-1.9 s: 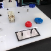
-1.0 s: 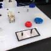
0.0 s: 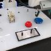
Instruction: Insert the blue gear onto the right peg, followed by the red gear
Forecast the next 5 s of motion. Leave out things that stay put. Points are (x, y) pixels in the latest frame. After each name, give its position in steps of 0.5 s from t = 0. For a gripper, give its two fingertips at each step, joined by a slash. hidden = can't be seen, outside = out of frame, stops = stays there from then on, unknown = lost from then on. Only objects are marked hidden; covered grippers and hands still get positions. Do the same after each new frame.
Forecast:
blue gear: (39, 21) (39, 21) (39, 21) (39, 21) (39, 20) (42, 19) (42, 17) (39, 18) (36, 23) (35, 26) (33, 29)
gripper: (32, 18)/(45, 17) (31, 24)/(43, 23) (30, 26)/(42, 25) (29, 25)/(41, 24) (31, 25)/(39, 24) (33, 23)/(41, 22) (32, 20)/(41, 20) (27, 21)/(37, 20) (23, 26)/(35, 25) (19, 31)/(31, 30) (17, 35)/(29, 34)

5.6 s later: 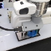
red gear: (28, 24) (28, 24) (28, 24) (28, 24) (28, 24) (29, 24) (29, 24) (30, 23) (31, 21) (32, 22) (33, 26)
gripper: (17, 38)/(28, 37) (16, 34)/(33, 32) (16, 28)/(33, 26) (16, 26)/(32, 25) (15, 27)/(29, 26) (14, 28)/(28, 27) (16, 28)/(26, 27) (19, 26)/(26, 25) (20, 22)/(27, 21) (19, 24)/(28, 23) (20, 29)/(28, 29)

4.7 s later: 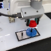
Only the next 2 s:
red gear: (33, 24) (33, 28) (32, 29) (32, 29) (32, 29)
gripper: (20, 26)/(28, 25) (19, 31)/(28, 30) (19, 32)/(27, 31) (19, 30)/(28, 29) (19, 31)/(27, 31)

